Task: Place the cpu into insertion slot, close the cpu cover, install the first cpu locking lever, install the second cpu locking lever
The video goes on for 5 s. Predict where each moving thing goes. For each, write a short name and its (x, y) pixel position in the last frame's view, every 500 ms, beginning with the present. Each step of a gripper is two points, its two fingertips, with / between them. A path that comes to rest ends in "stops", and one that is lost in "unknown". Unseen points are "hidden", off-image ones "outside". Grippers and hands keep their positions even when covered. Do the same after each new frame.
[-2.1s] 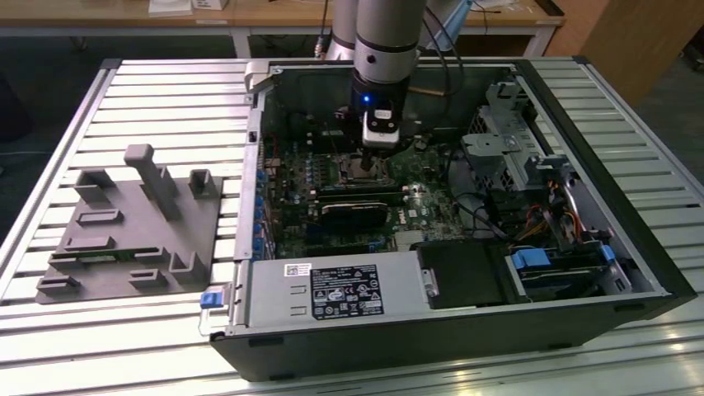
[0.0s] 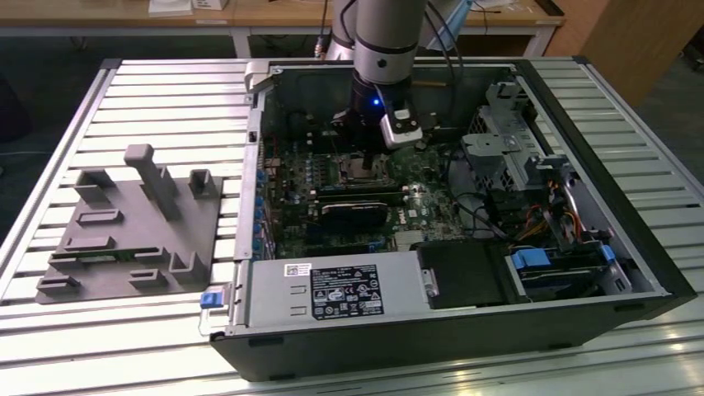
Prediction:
gripper: (368, 172)/(368, 172) (368, 172)/(368, 172) (368, 173)/(368, 173) (369, 173)/(369, 173) (365, 173)/(365, 173) (362, 173)/(361, 173) (361, 172)/(360, 172) (358, 172)/(357, 172) (352, 173)/(352, 173) stops

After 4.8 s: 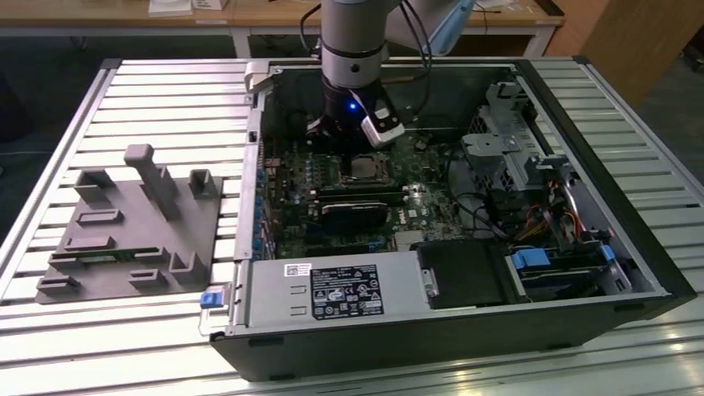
gripper: (347, 175)/(347, 175) (347, 175)/(347, 175) (348, 175)/(348, 175) (350, 175)/(350, 175) (351, 175)/(350, 175) (351, 173)/(350, 173) (351, 169)/(351, 169) (352, 167)/(351, 167) (358, 167)/(358, 167) (366, 166)/(366, 166) (366, 163)/(366, 164)

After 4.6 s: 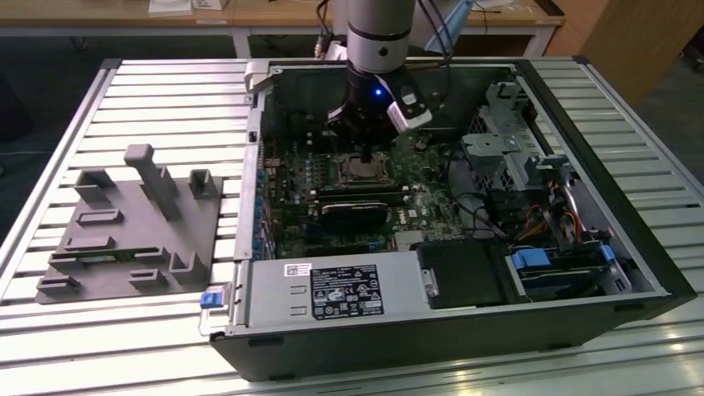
gripper: (366, 166)/(366, 166) (366, 162)/(366, 162) (367, 160)/(366, 160) (367, 160)/(366, 160) (366, 160)/(366, 160) (362, 160)/(362, 161) (358, 161)/(357, 161) (350, 161)/(350, 161) (342, 162)/(341, 162) (332, 162)/(332, 162) (327, 156)/(327, 156)

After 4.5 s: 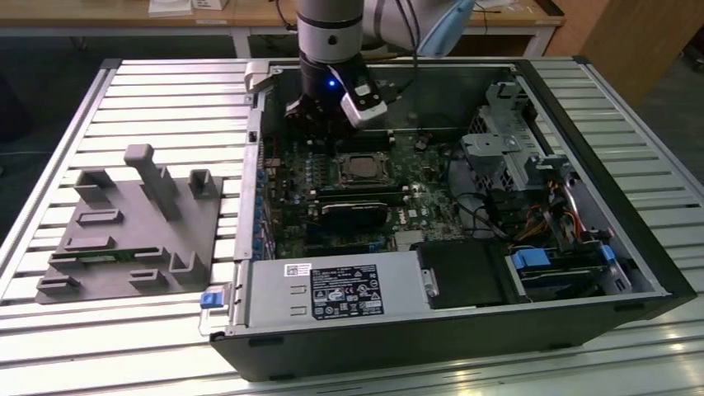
metal cpu locking lever: (332, 141) (332, 141) (332, 141) (332, 141) (332, 141) (334, 140) (337, 140) (339, 140) (346, 141) (357, 145) (357, 145)
gripper: (332, 162)/(332, 162) (327, 156)/(327, 156) (325, 151)/(325, 151) (324, 148)/(324, 148) (324, 146)/(323, 146) (324, 146)/(324, 146) (329, 146)/(328, 146) (335, 145)/(334, 145) (339, 145)/(339, 145) (344, 145)/(344, 145) (348, 145)/(348, 145)

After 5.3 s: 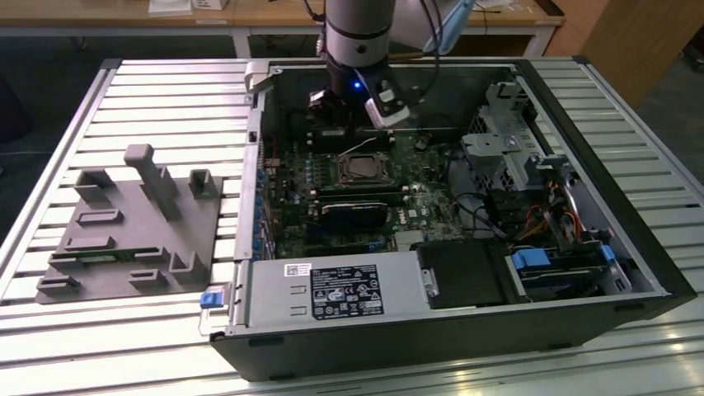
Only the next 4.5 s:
gripper: (350, 145)/(350, 145) (353, 145)/(353, 145) (354, 145)/(353, 145) (357, 145)/(357, 145) (361, 146)/(361, 146) (361, 146)/(360, 146) (363, 147)/(363, 147) stops

